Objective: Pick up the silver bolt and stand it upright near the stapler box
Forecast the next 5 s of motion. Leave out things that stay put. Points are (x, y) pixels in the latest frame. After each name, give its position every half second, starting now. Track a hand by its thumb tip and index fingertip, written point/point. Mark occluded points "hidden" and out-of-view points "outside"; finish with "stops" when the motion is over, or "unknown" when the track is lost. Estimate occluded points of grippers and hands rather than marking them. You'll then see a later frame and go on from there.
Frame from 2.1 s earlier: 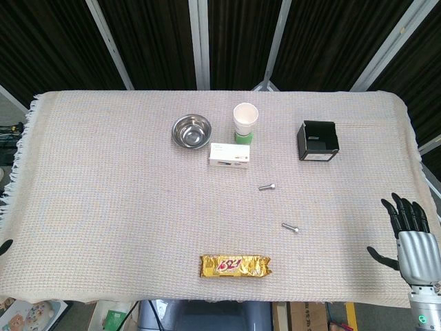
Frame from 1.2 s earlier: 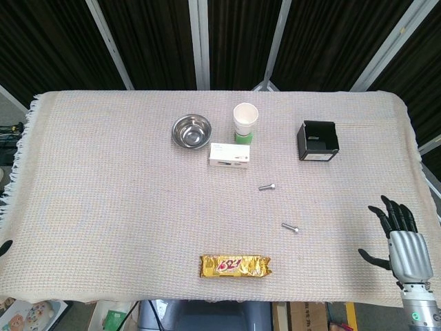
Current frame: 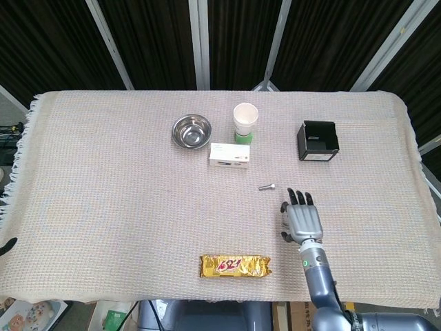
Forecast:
silver bolt: (291, 228) (291, 228) (291, 228) (291, 228) (291, 228) (291, 228) (291, 228) (290, 227) (290, 221) (297, 220) (315, 224)
right robot hand: (283, 234)/(282, 211) (281, 228)/(282, 210) (283, 233)/(283, 217) (285, 232)/(285, 220) (286, 232)/(287, 222) (285, 231)/(286, 224) (284, 231)/(285, 226) (284, 230)/(285, 225) (287, 223)/(288, 218) (295, 223)/(297, 217) (313, 227)/(315, 221)

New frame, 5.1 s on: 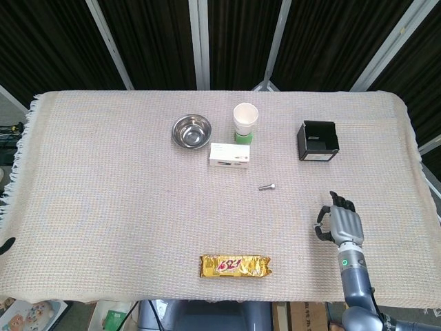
silver bolt: (318, 225) (319, 225) (315, 228) (315, 230) stops
right robot hand: (317, 228)/(319, 221) (318, 228)/(320, 221) (315, 230)/(316, 224) (315, 233)/(316, 226) (316, 238)/(316, 222) (316, 241)/(318, 209) (296, 222)/(297, 188) (272, 208)/(271, 178) (264, 203)/(262, 178) (266, 198)/(264, 181) (264, 195)/(264, 181)

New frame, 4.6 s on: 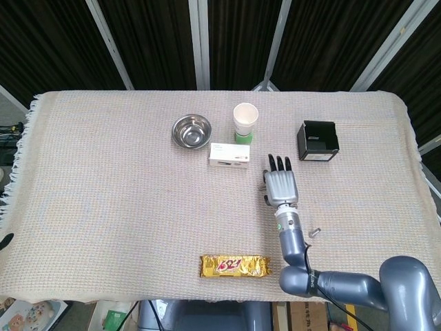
right robot hand: (266, 197)/(265, 181) (264, 194)/(263, 181) (263, 193)/(263, 183) (263, 191)/(263, 184) (263, 191)/(262, 185) (261, 191)/(261, 185) (260, 190)/(260, 183) (260, 185)/(261, 180) (263, 184)/(264, 179) stops

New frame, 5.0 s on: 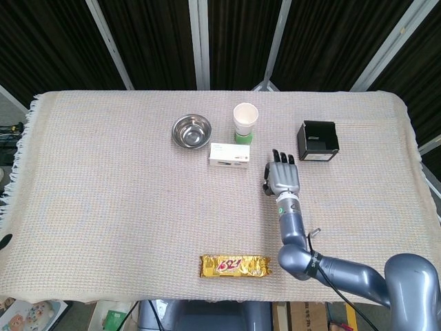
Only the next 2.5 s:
right robot hand: (265, 186)/(266, 179) (265, 187)/(265, 174) (278, 182)/(277, 164) (313, 179)/(315, 156) (363, 207)/(373, 173) (374, 248)/(391, 201)

